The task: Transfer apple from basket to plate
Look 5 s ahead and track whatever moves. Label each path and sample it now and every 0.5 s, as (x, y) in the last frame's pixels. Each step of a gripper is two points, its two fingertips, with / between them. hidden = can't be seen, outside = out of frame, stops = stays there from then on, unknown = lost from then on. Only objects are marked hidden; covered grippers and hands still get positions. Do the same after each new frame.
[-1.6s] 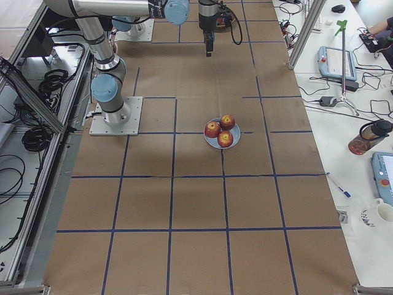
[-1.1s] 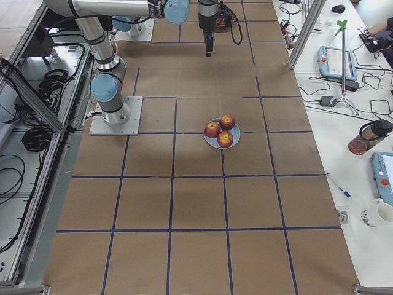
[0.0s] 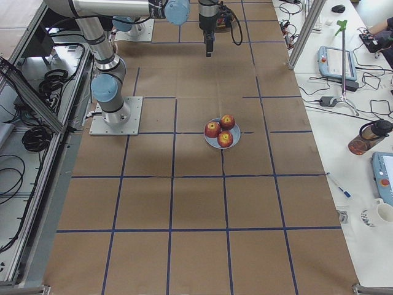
robot's left gripper: outside outside outside/(210, 1) (219, 1)/(216, 8) (224, 8)/(219, 15) (223, 12)/(217, 18) (221, 16)/(216, 22) (221, 19)/(216, 24) (223, 14)/(220, 18) (218, 18)/(218, 22) (208, 42)/(208, 47)

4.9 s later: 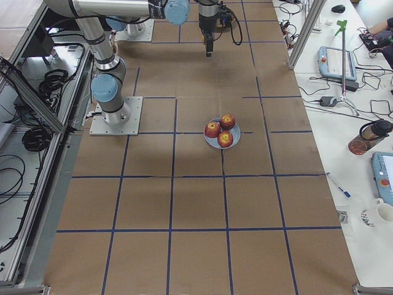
red-yellow apple: (208, 42) (210, 52) (213, 61) stops
robot's left gripper: (209, 39)/(208, 44) (208, 57)/(208, 62) (213, 61)/(214, 67) (217, 61)/(216, 67) (216, 60)/(215, 68) (216, 58)/(215, 67) (215, 40)/(214, 50) (208, 3)/(206, 13) outside outside outside/(193, 1)
robot's right gripper: (207, 44)/(208, 56) (207, 44)/(208, 56) (207, 44)/(208, 56) (207, 44)/(208, 56) (207, 44)/(208, 56) (207, 44)/(208, 56) (207, 44)/(208, 56) (207, 44)/(209, 57) (212, 40)/(212, 52) (217, 31)/(216, 40) (217, 39)/(217, 47)

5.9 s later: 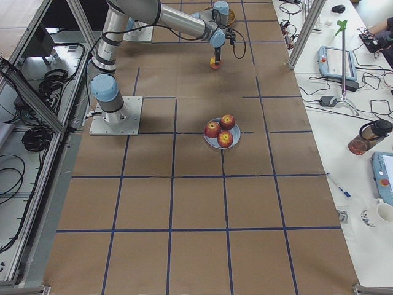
red-yellow apple: (216, 62) (216, 63) (218, 59) (223, 60) (226, 79) (229, 98) (227, 111) (223, 121) stops
robot's left gripper: outside/(193, 1) outside outside outside outside/(204, 0) outside stops
robot's right gripper: (217, 57)/(217, 66) (215, 59)/(215, 68) (217, 60)/(217, 65) (223, 55)/(223, 61) (231, 71)/(232, 78) (229, 96)/(231, 104) (224, 114)/(226, 122) (219, 120)/(222, 128) (219, 118)/(222, 129) (224, 106)/(229, 120) (217, 76)/(220, 90)

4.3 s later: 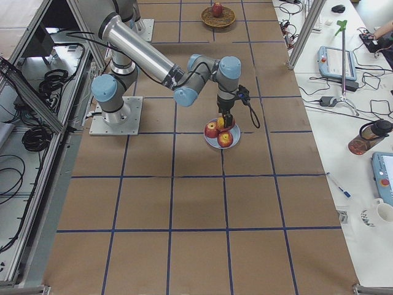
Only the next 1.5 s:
robot's right gripper: (221, 114)/(225, 128) (222, 91)/(227, 105) (210, 61)/(212, 74) (204, 44)/(205, 56)

